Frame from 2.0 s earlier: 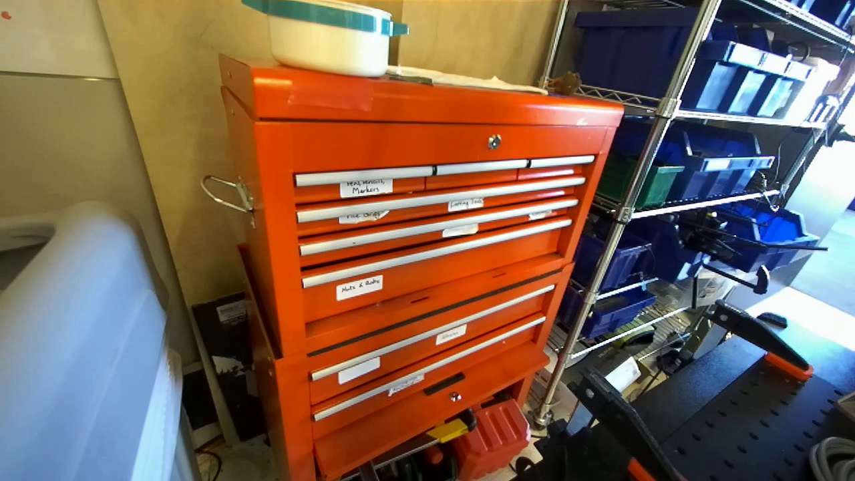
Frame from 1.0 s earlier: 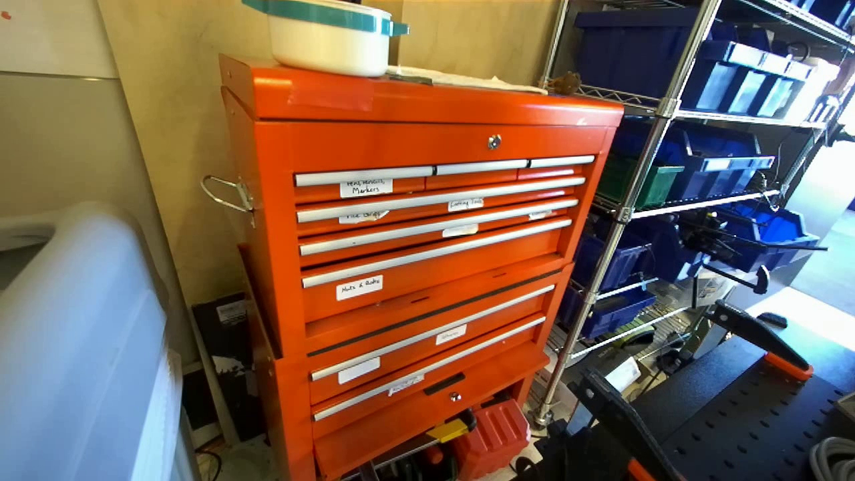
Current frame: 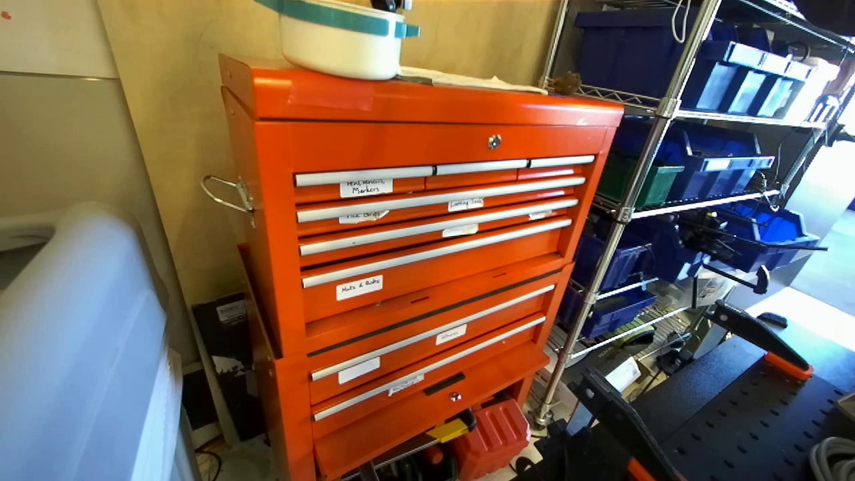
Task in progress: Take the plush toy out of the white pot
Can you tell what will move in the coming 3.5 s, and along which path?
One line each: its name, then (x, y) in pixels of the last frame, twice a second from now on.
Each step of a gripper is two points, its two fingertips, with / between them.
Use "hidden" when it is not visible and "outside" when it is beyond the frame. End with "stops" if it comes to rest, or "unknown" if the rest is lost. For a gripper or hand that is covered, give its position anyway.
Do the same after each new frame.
small white plush toy: hidden hidden hidden hidden hidden (537, 39) (533, 55) (529, 71)
black robot gripper: (363, 29)/(381, 33) (357, 13)/(368, 16) outside outside outside (530, 33)/(545, 30) (522, 46)/(550, 35) (514, 59)/(555, 40)

